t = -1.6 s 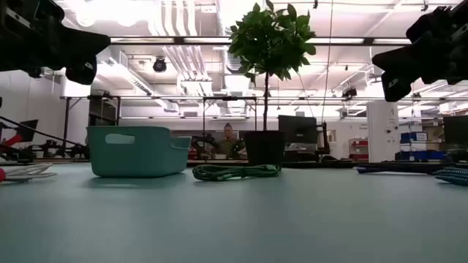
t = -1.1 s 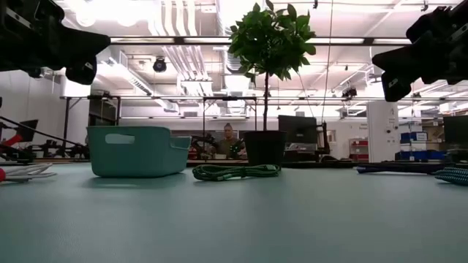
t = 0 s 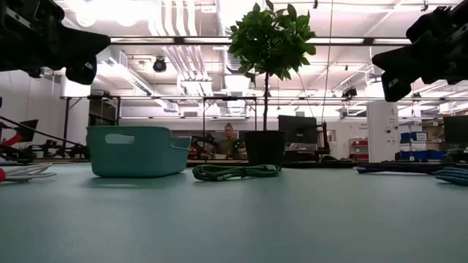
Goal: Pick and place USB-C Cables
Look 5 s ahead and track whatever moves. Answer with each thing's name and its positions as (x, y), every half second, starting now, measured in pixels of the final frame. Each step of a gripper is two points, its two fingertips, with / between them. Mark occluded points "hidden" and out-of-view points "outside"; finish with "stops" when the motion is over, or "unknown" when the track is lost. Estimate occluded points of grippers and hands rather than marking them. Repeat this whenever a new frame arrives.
robot's left gripper: (107, 45)/(107, 45) (107, 45)/(107, 45) (107, 45)/(107, 45) (107, 45)/(107, 45) (107, 40)/(107, 40) (102, 7)/(101, 7) outside outside outside stops
robot's right gripper: (375, 72)/(375, 72) (375, 72)/(375, 72) (373, 75)/(373, 75) (368, 81)/(368, 81) (367, 81)/(367, 81) (367, 74)/(367, 74) (361, 48)/(361, 48) (349, 57)/(349, 57) (376, 88)/(376, 88) outside outside

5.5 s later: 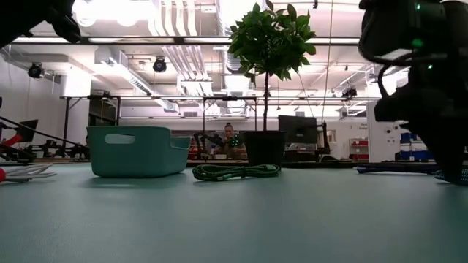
blue braided cable bundle: (459, 176) (456, 176) (453, 175) (396, 141) (290, 96) (196, 64) (159, 67) (152, 85) (151, 103) (150, 120) (150, 132)
robot's right gripper: (456, 160)/outside (462, 165)/outside (461, 165)/(465, 165) (397, 129)/(399, 130) (268, 50)/(268, 51) (212, 31)/(213, 32) (176, 45)/(176, 45) (165, 58)/(166, 59) (161, 85)/(161, 84) (163, 107)/(163, 106) (162, 117)/(161, 117)

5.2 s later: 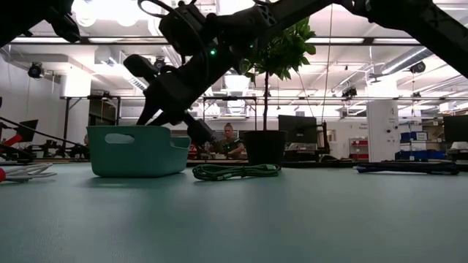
robot's left gripper: outside outside outside outside outside outside outside outside outside (120, 9)/(120, 9) (141, 5)/(141, 5)
robot's right gripper: (162, 117)/(161, 117) (163, 119)/(161, 116) (164, 119)/(161, 116) (166, 121)/(161, 114) (168, 119)/(162, 110) (170, 74)/(170, 74) (207, 51)/(207, 51) (248, 34)/(248, 34) (291, 19)/(291, 19) (320, 20)/(320, 20) (332, 13)/(332, 13)

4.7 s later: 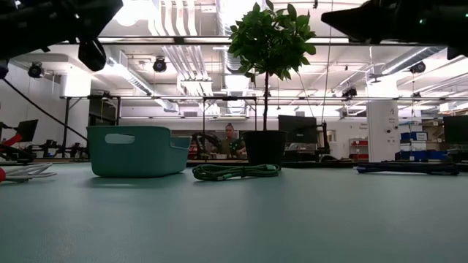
white cable bundle with red strap: (13, 173) (13, 173) (13, 173) (13, 173) (13, 173) (13, 173) (13, 173) (13, 173) (17, 160) (21, 142) (63, 106)
robot's left gripper: (125, 8)/(125, 8) outside outside (163, 43)/(163, 42) (28, 76)/(28, 76) outside outside/(3, 147) outside/(2, 169) outside outside (41, 64)/(44, 60)
robot's right gripper: (327, 18)/(327, 18) (333, 13)/(333, 13) (333, 12)/(333, 12) (337, 7)/(337, 7) (337, 7)/(337, 7) (336, 7)/(336, 7) (336, 8)/(336, 8) stops

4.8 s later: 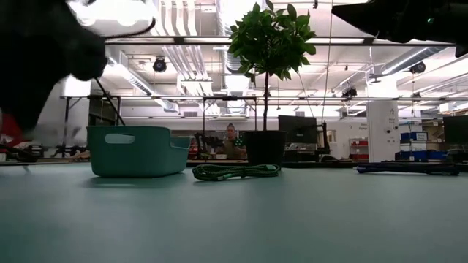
white cable bundle with red strap: (23, 132) (123, 66) (158, 76) (163, 99) (148, 115) (142, 127) (137, 137) (137, 138) (137, 140) hidden hidden
robot's left gripper: (20, 124)/(23, 123) (141, 52)/(143, 49) (168, 82)/(171, 81) (167, 100)/(170, 99) (153, 116)/(155, 116) (145, 133)/(147, 132) (144, 140)/(146, 140) (144, 140)/(147, 139) (144, 147)/(147, 147) (143, 150)/(145, 150) (141, 150)/(144, 150)

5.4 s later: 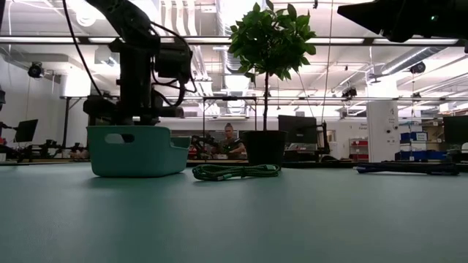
robot's left gripper: (137, 154)/(140, 154) (137, 158)/(139, 158) (136, 158)/(139, 158) (133, 158)/(142, 158) (141, 138)/(154, 135) (166, 81)/(174, 74) (214, 61)/(220, 51) (244, 102)/(253, 98) (242, 140)/(251, 142) (245, 161)/(254, 163) (244, 168)/(253, 170)
robot's right gripper: (341, 13)/(341, 13) (341, 13)/(341, 13) (341, 13)/(341, 13) (341, 13)/(341, 13) (341, 14)/(341, 14) (341, 13)/(341, 13) (337, 20)/(337, 20) (337, 21)/(337, 21) (333, 21)/(333, 21) (333, 27)/(333, 27) (333, 27)/(333, 27)

